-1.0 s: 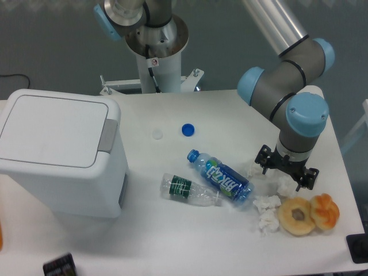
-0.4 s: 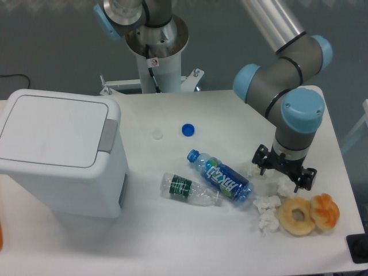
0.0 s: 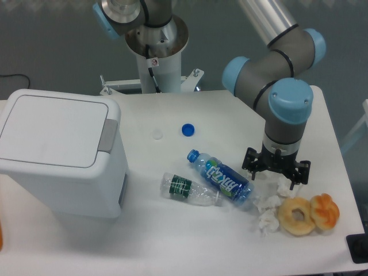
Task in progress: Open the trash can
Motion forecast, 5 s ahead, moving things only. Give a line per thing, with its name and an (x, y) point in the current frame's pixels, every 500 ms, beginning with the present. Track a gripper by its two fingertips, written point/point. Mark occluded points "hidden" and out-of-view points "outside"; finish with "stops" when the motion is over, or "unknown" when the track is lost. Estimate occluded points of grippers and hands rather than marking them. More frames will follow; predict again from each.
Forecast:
white trash can lid: (53, 131) (53, 131) (53, 131) (53, 131) (53, 131) (53, 131) (53, 131) (53, 131) (44, 125) (23, 112) (7, 103)
gripper: (292, 185)/(257, 177) (272, 186)/(235, 183) (224, 171)/(215, 171) (182, 151)/(182, 151) (144, 144)/(144, 144) (133, 142)/(133, 142) (120, 134)/(120, 134) (114, 138)/(114, 138) (114, 139)/(113, 139) (111, 139)/(110, 139) (124, 139)/(101, 132)

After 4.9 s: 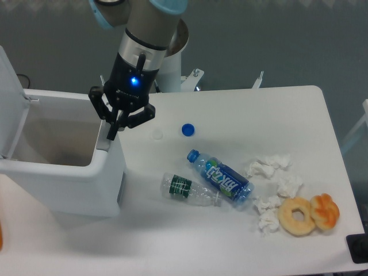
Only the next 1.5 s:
gripper: (112, 138)/(109, 137) (169, 136)/(127, 126) (223, 156)/(187, 142) (252, 187)/(219, 174)

